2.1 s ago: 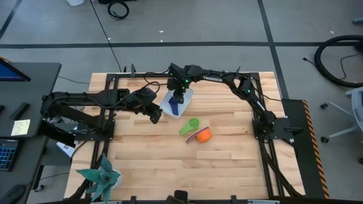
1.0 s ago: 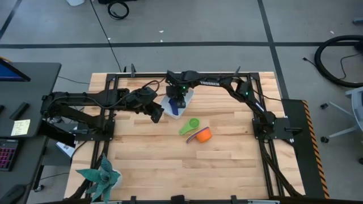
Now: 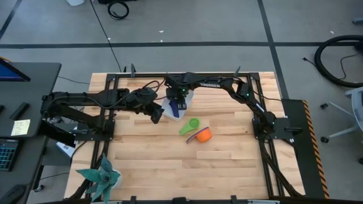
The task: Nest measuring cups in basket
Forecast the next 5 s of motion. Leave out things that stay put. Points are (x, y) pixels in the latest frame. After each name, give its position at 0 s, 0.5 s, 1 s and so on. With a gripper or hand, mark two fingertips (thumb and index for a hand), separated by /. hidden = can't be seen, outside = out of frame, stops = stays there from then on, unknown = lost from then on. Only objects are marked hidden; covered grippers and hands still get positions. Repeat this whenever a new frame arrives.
human hand: outside outside outside outside outside outside (186, 203)/(193, 196) (179, 202)/(190, 194) (178, 203)/(187, 193) (177, 203)/(185, 193) (175, 203)/(183, 193)
robot's left gripper: (162, 107)/(165, 110) (162, 107)/(165, 110) (162, 107)/(165, 110) (162, 107)/(165, 110) (163, 108)/(165, 112) (160, 115)/(162, 119) stops
robot's right gripper: (177, 103)/(176, 99) (177, 101)/(177, 97) (177, 104)/(177, 100) (178, 109)/(177, 105) (181, 108)/(178, 104) (176, 112)/(172, 109) (178, 106)/(173, 103) (177, 107)/(174, 105) (176, 104)/(173, 102) (174, 107)/(171, 105) (173, 108)/(170, 106)

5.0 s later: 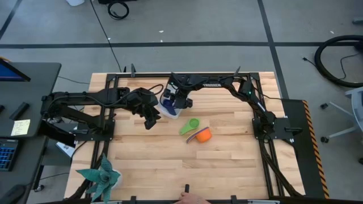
blue measuring cup: (168, 105) (166, 105) (165, 101) (171, 94) (199, 91) (217, 102) (217, 112) (218, 115) stops
robot's left gripper: (160, 113)/(162, 118) (160, 114)/(162, 118) (160, 113)/(162, 118) (160, 114)/(162, 118) (162, 113)/(163, 117) (164, 111)/(165, 116) (166, 110)/(167, 114) (166, 109)/(167, 113) (158, 115)/(161, 119) (151, 120)/(155, 121) (154, 113)/(157, 114)
robot's right gripper: (173, 108)/(170, 106) (169, 105)/(168, 105) (166, 102)/(166, 102) (170, 92)/(169, 92) (206, 90)/(206, 89) (220, 104)/(220, 104) (221, 114)/(221, 114) (222, 118)/(222, 115) (216, 111)/(215, 108) (209, 101)/(208, 97) (209, 101)/(209, 98)

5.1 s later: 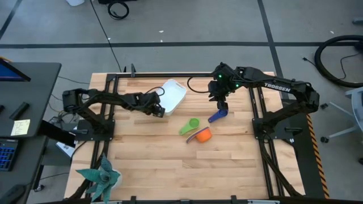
white plastic basket: (170, 97) (178, 90) (179, 88) (180, 88) (179, 88) (181, 86) (184, 86) (187, 86) stops
robot's left gripper: (156, 111)/(159, 112) (159, 95)/(163, 96) (166, 109)/(169, 110) (166, 107)/(169, 108) (167, 100)/(170, 101) (166, 88)/(169, 89) (172, 93)/(175, 93) (177, 102)/(179, 102) (183, 101)/(185, 101) stops
robot's right gripper: (209, 101)/(209, 98) (208, 101)/(208, 97) (204, 100)/(204, 96) (195, 106)/(194, 103) (185, 106)/(185, 104) (179, 103)/(178, 100) (187, 94)/(186, 92) (203, 79)/(203, 77) (205, 85)/(206, 83) (202, 89)/(202, 87) (201, 91)/(201, 90)

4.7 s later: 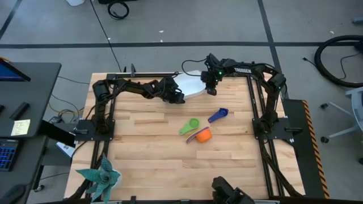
robot's left gripper: (183, 102)/(186, 103) (184, 102)/(186, 102) (182, 97)/(185, 97) (170, 94)/(173, 95) (168, 96)/(171, 96) (158, 99)/(161, 101) (153, 108)/(155, 111) (153, 113)/(155, 115) stops
robot's right gripper: (202, 90)/(203, 89) (200, 92)/(200, 91) (205, 97)/(205, 96) (194, 97)/(194, 96) (197, 95)/(196, 94) (198, 105)/(197, 103) (194, 129)/(191, 122) (194, 142)/(190, 136) (192, 143)/(188, 137) (194, 143)/(190, 138) (193, 142)/(192, 140)

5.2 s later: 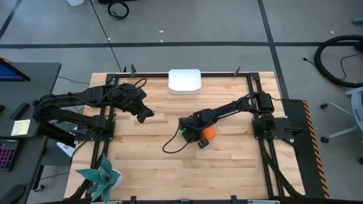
green measuring cup: (189, 127) (189, 123) (189, 120) (189, 116) stops
nested yellow and orange measuring cups: (205, 133) (204, 130) (202, 127) (201, 125) (201, 124) (197, 125) (196, 126) (199, 128) (202, 130) (204, 135) (204, 139)
robot's right gripper: (193, 141)/(192, 140) (188, 133)/(187, 131) (186, 126)/(186, 124) (186, 124)/(186, 122) (187, 127)/(186, 125) (186, 136)/(184, 132) (183, 138)/(181, 132) (184, 136)/(182, 131) (188, 138)/(186, 133) (190, 144)/(188, 138) (192, 149)/(189, 144)

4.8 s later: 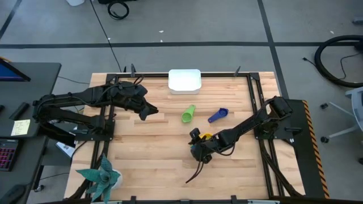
robot's left gripper: (158, 109)/(160, 111) (158, 109)/(160, 111) (158, 109)/(160, 111) (158, 109)/(160, 111) (158, 108)/(160, 111) (159, 108)/(160, 110) (164, 107)/(166, 110) (178, 108)/(181, 109) (178, 113)/(181, 114) stops
robot's right gripper: (191, 150)/(189, 144) (192, 149)/(189, 143) (190, 142)/(188, 135) (186, 143)/(183, 137) (177, 133)/(175, 127) (196, 108)/(195, 101) (207, 101)/(208, 94) (217, 93)/(218, 87) (220, 91)/(221, 86) (219, 94)/(220, 89) (217, 93)/(219, 88)

